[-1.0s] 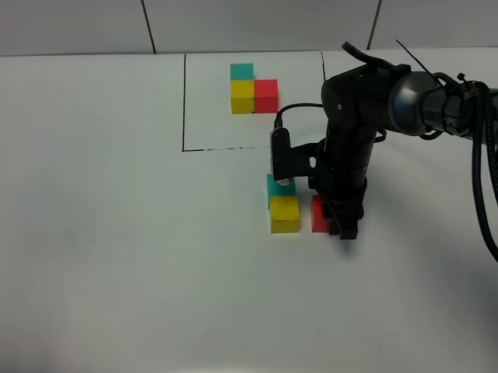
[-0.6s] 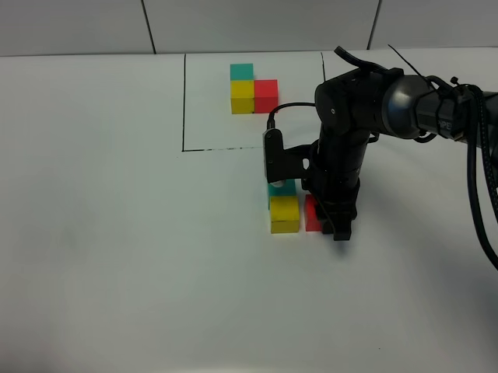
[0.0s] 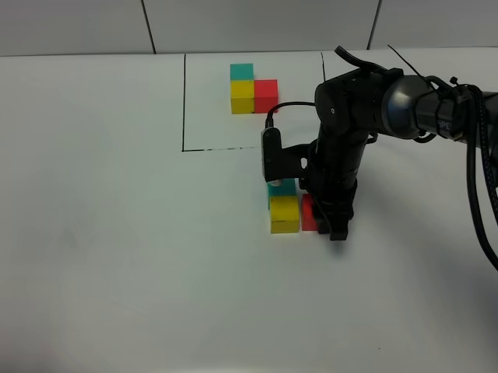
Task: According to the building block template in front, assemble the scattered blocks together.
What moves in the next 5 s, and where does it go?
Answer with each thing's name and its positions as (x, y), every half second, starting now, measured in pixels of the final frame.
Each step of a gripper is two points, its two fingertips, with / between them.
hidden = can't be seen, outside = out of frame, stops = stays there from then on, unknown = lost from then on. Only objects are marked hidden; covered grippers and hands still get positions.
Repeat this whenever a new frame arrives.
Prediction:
black robot gripper: (325, 232)/(322, 207) (322, 232)/(319, 207) (320, 233)/(317, 208) (327, 229)/(323, 206) (336, 225)/(330, 203) (424, 140)/(420, 126) outside outside outside outside outside

